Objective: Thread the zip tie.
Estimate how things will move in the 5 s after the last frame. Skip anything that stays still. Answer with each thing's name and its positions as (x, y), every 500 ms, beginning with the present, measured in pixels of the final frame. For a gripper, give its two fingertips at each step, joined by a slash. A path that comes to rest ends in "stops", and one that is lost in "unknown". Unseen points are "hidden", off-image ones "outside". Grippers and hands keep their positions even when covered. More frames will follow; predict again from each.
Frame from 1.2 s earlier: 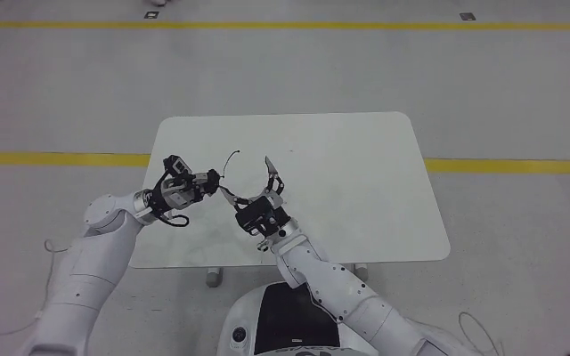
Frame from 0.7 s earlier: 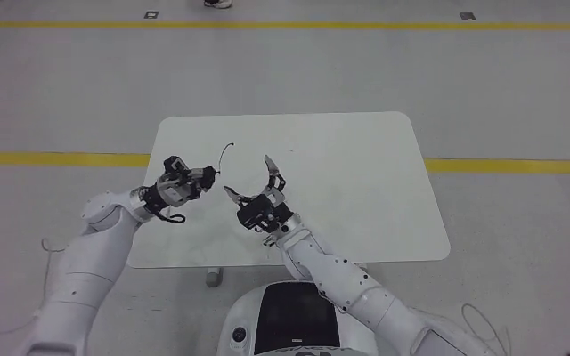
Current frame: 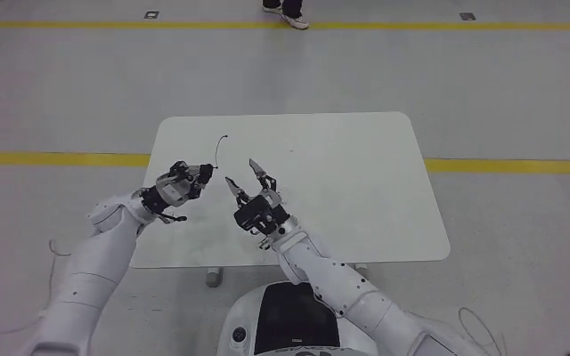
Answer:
black zip tie: (218, 150) (218, 150) (218, 150) (218, 155) (217, 160) (217, 165) (222, 166) (228, 166) (231, 166) stops
robot's right gripper: (224, 180)/(254, 158) (222, 176)/(237, 164) (216, 176)/(228, 166) (218, 169)/(219, 168) (226, 166)/(226, 166) (234, 166)/(234, 166) (240, 166)/(240, 166) (246, 165)/(247, 164) (251, 164)/(251, 164) (253, 163)/(253, 163) (256, 163)/(257, 162)

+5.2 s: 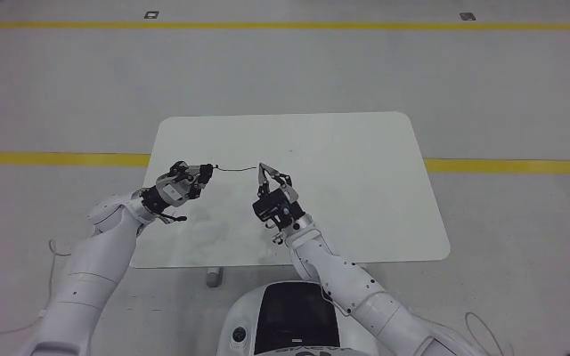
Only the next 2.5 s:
robot's right gripper: (260, 162)/(260, 162) (253, 170)/(281, 154) (253, 181)/(299, 154) (268, 172)/(314, 152) stops

